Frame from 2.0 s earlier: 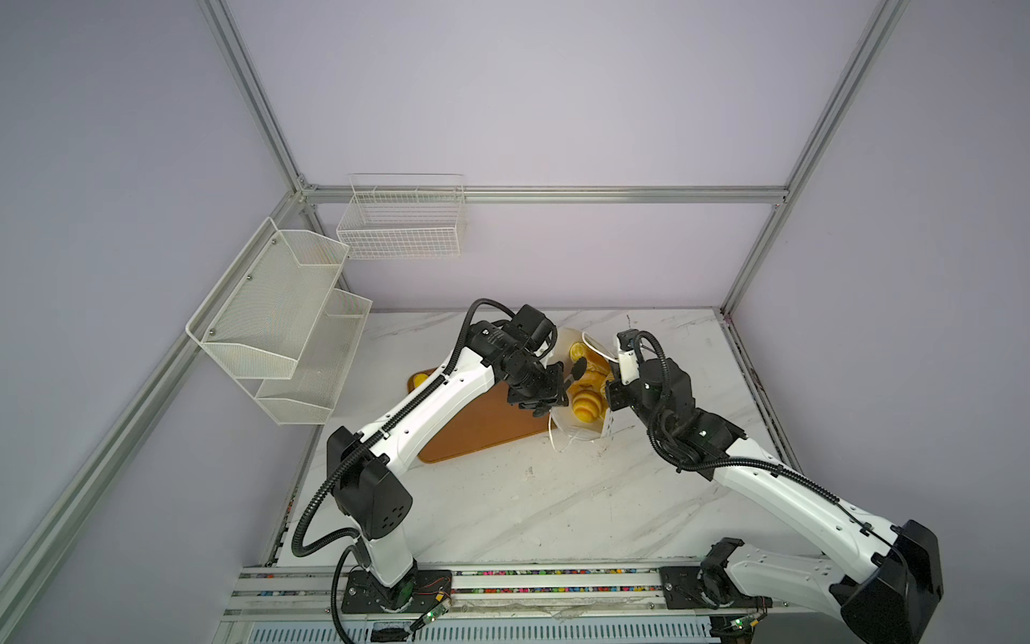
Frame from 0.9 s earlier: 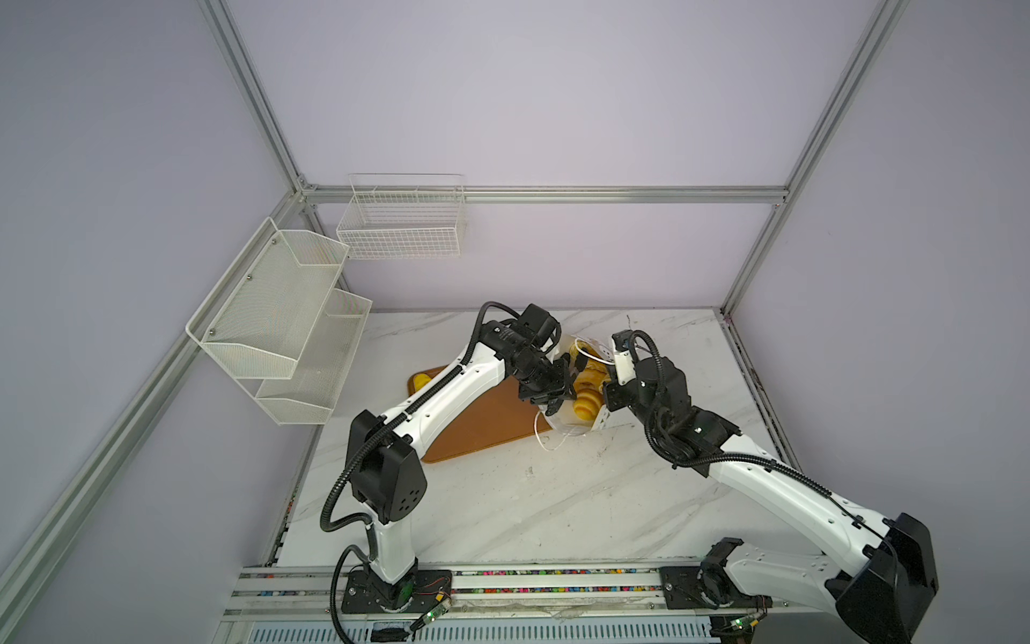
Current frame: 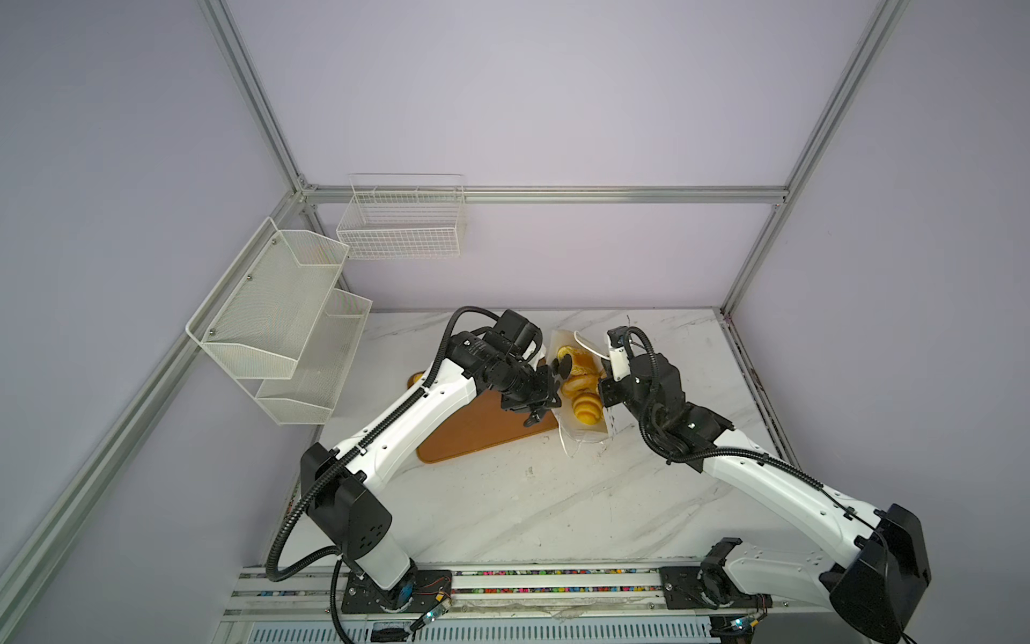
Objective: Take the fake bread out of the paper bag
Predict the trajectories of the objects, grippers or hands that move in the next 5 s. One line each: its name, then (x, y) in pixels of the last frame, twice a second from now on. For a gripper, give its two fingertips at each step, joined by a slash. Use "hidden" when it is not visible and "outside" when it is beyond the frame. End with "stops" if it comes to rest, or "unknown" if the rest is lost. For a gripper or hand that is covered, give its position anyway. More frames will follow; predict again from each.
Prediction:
ridged bread loaf: (573, 359) (570, 356) (575, 354) (573, 354) (570, 354) (564, 352) (554, 343) (528, 330) (466, 336) hidden (452, 357)
black tongs: (547, 388) (542, 390) (550, 388) (553, 389) (547, 387) (534, 390) (513, 392) (485, 391) (447, 384) (440, 380) (451, 387)
robot's left gripper: (551, 406)/(560, 404) (547, 407)/(556, 405) (547, 410)/(563, 407) (547, 409)/(564, 406) (550, 403)/(559, 401) (536, 407)/(545, 406) (515, 409)/(524, 410) (483, 410)/(492, 412) (444, 399)/(455, 400) (426, 386)/(436, 391) (422, 396)/(428, 403)

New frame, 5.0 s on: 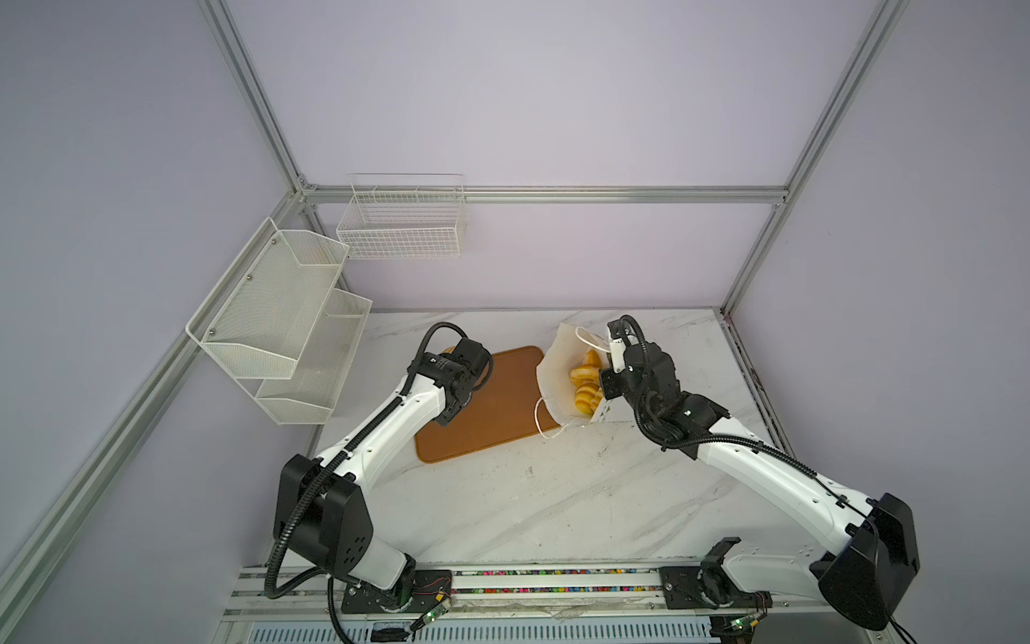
ridged bread loaf: (452, 357) (457, 371) (455, 382) stops
black tongs: (452, 388) (463, 402) (457, 417) (458, 419) (490, 419) (522, 419) (549, 416) (563, 405) stops
robot's left gripper: (422, 397)/(428, 404) (436, 406)/(441, 414) (431, 426)/(436, 434) (430, 426)/(438, 441) (428, 433)/(434, 442) (478, 387)/(486, 396) (527, 413)/(532, 428) (532, 392)/(538, 409) (533, 394)/(539, 414) (535, 392)/(541, 408) (535, 401)/(539, 411)

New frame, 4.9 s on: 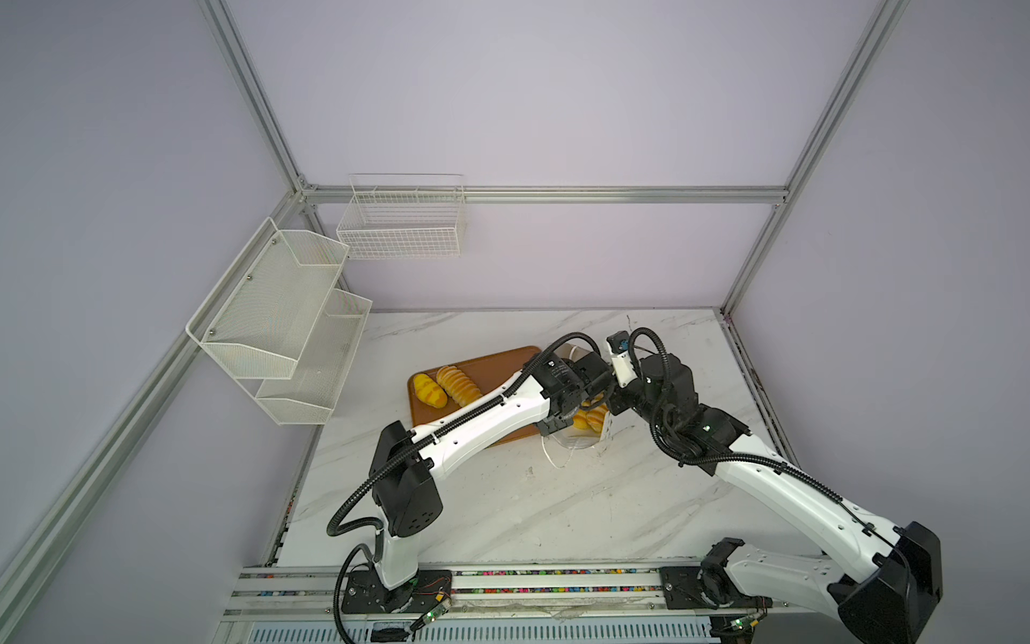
white paper bag: (581, 396) (583, 388) (584, 374) (593, 355) (602, 336) (601, 343) (599, 350) stops
ring-shaped bread: hidden (586, 382) (581, 357) (525, 350) (470, 343) (453, 366) (435, 389) (427, 407) (436, 418) (447, 424) (453, 427)
croissant: (587, 420) (586, 414) (587, 402) (597, 382) (607, 362) (601, 368) (596, 373) stops
black tongs: (573, 401) (558, 399) (538, 393) (490, 397) (443, 401) (438, 417) (434, 433) (435, 446) (449, 454) (464, 459) (465, 460)
robot's left gripper: (537, 402)/(541, 411) (526, 396)/(531, 406) (509, 388)/(516, 399) (478, 381)/(488, 390) (429, 409)/(440, 414) (439, 431)/(449, 436) (433, 455)/(443, 458) (416, 469)/(425, 472) (441, 475)/(449, 480) (458, 481)/(469, 488) (459, 481)/(470, 487)
robot's right gripper: (602, 365)/(602, 365) (604, 361)/(604, 361) (609, 349)/(610, 349) (622, 323)/(622, 323) (641, 303)/(641, 303) (640, 312)/(640, 311) (635, 320)/(635, 320) stops

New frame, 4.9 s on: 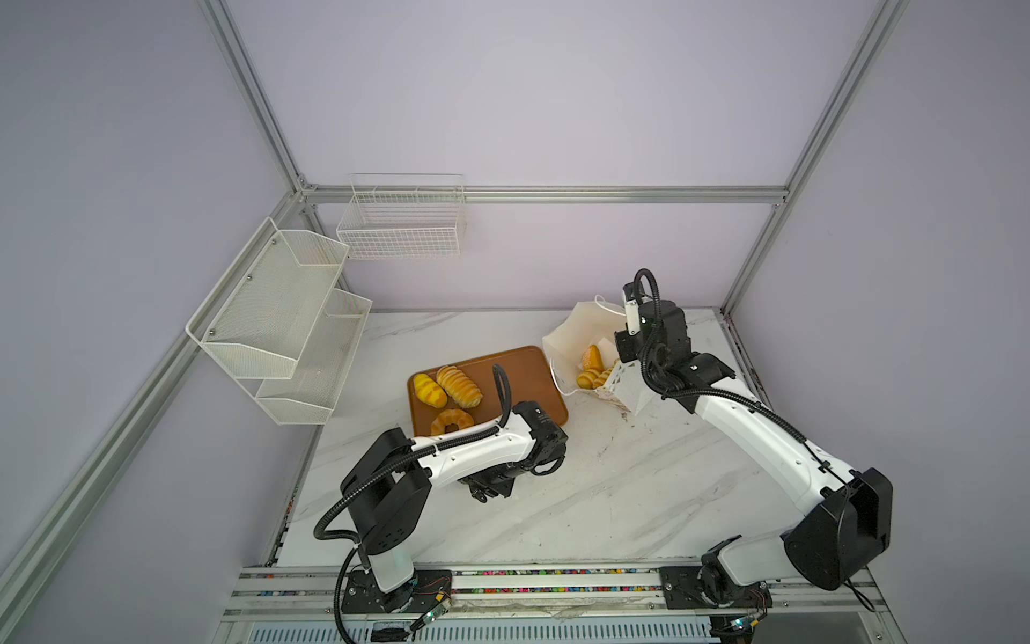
white paper bag: (599, 354) (599, 353) (602, 346) (604, 346) (599, 364) (599, 375) (599, 380) (600, 374) (602, 385) (604, 397) (605, 402)
croissant: (592, 377) (591, 375) (599, 369) (606, 369) (608, 387) (602, 399) (602, 402) (602, 400) (607, 407) (612, 413) (615, 416)
black tongs: (465, 460) (467, 460) (479, 444) (492, 425) (508, 402) (543, 402) (549, 399) (554, 403) (561, 410) (568, 417) (578, 422)
robot's left gripper: (459, 481)/(470, 487) (456, 478)/(471, 486) (462, 472)/(472, 476) (470, 438)/(481, 441) (487, 413)/(498, 417) (535, 416)/(543, 422) (540, 414)/(548, 420) (544, 420)/(552, 426) (542, 437)/(550, 443) (538, 429)/(548, 438) (563, 435)/(579, 444)
robot's right gripper: (630, 321)/(630, 321) (629, 321)/(630, 320) (630, 322)/(630, 322) (639, 302)/(639, 302) (617, 356)/(618, 356) (624, 354)/(627, 353) (607, 346)/(625, 337) (608, 341)/(609, 341) (607, 362)/(607, 362) stops

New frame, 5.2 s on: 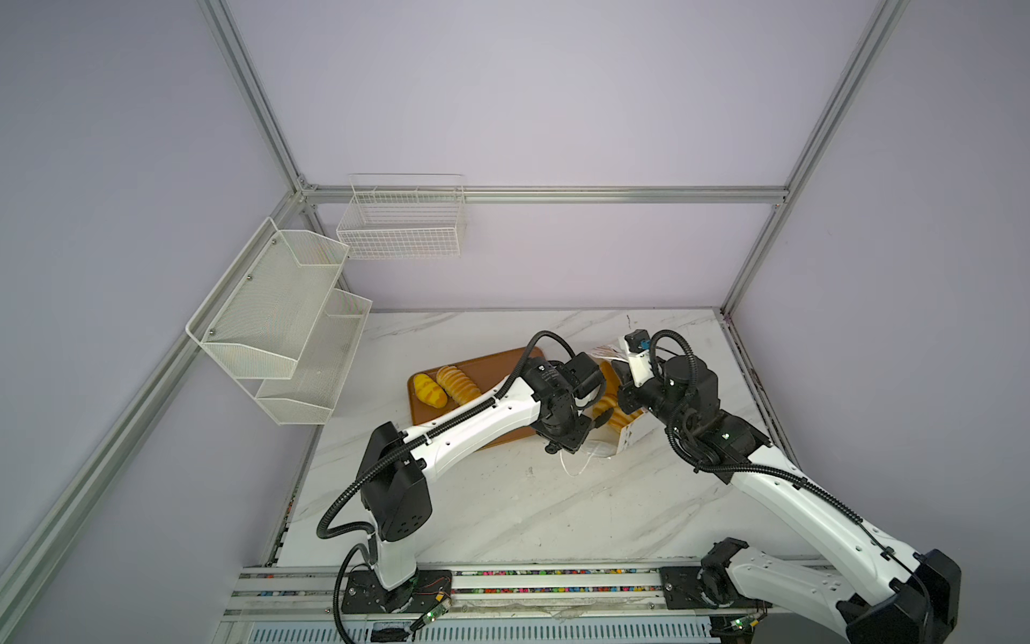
black tongs: (583, 423) (587, 419) (586, 420) (583, 414) (586, 414) (589, 416) (586, 423) (580, 433) (586, 450) (596, 447) (600, 437)
robot's left gripper: (561, 437)/(579, 446) (566, 434)/(583, 443) (563, 436)/(579, 445) (555, 431)/(568, 439) (560, 433)/(575, 444) (566, 432)/(583, 444) (566, 433)/(582, 445) (552, 431)/(565, 448) (564, 455)/(575, 474) (577, 446)/(589, 464) (577, 441)/(590, 458)

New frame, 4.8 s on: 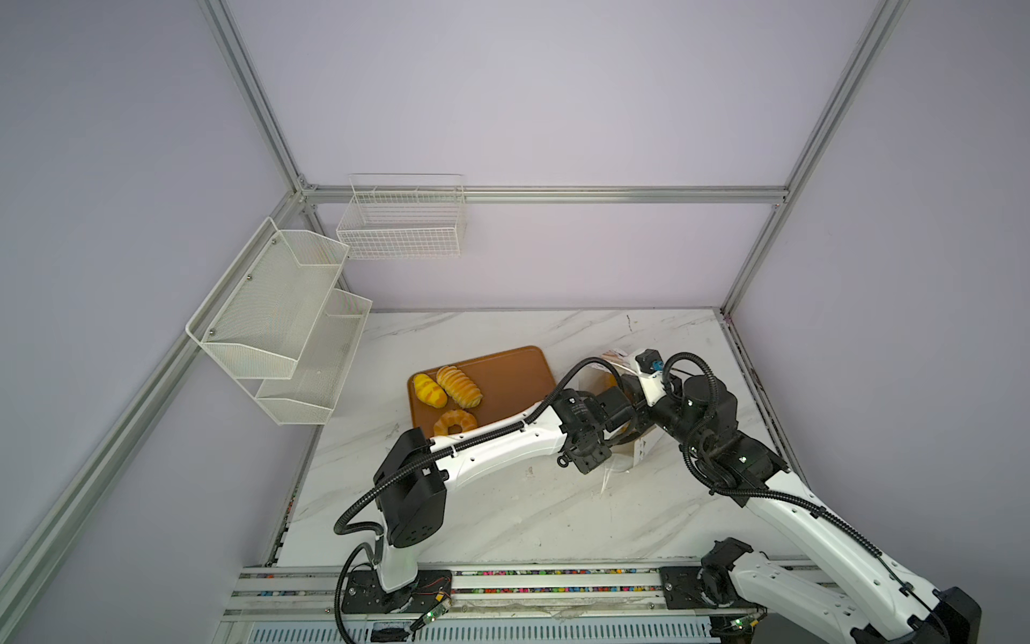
white paper bag: (618, 411) (618, 409) (613, 413) (614, 419) (618, 426) (620, 431) (620, 433) (618, 431) (615, 426) (609, 422) (605, 420)
black tongs: (602, 438) (598, 435) (589, 429) (593, 438) (600, 451) (605, 462) (608, 468) (607, 468) (601, 462) (587, 457) (578, 454)
robot's left gripper: (579, 442)/(592, 459) (572, 448)/(578, 456) (573, 437)/(580, 445) (575, 444)/(587, 456) (581, 458)/(597, 473) (580, 468)/(596, 484) (588, 475)/(603, 491) (585, 478)/(600, 494) (587, 472)/(595, 482) (573, 466)/(580, 474) (563, 462)/(569, 469)
robot's right gripper: (619, 378)/(619, 377) (624, 377)/(624, 377) (619, 380)/(619, 380) (628, 384)/(628, 384) (633, 385)/(633, 385) (632, 391)/(632, 391) stops

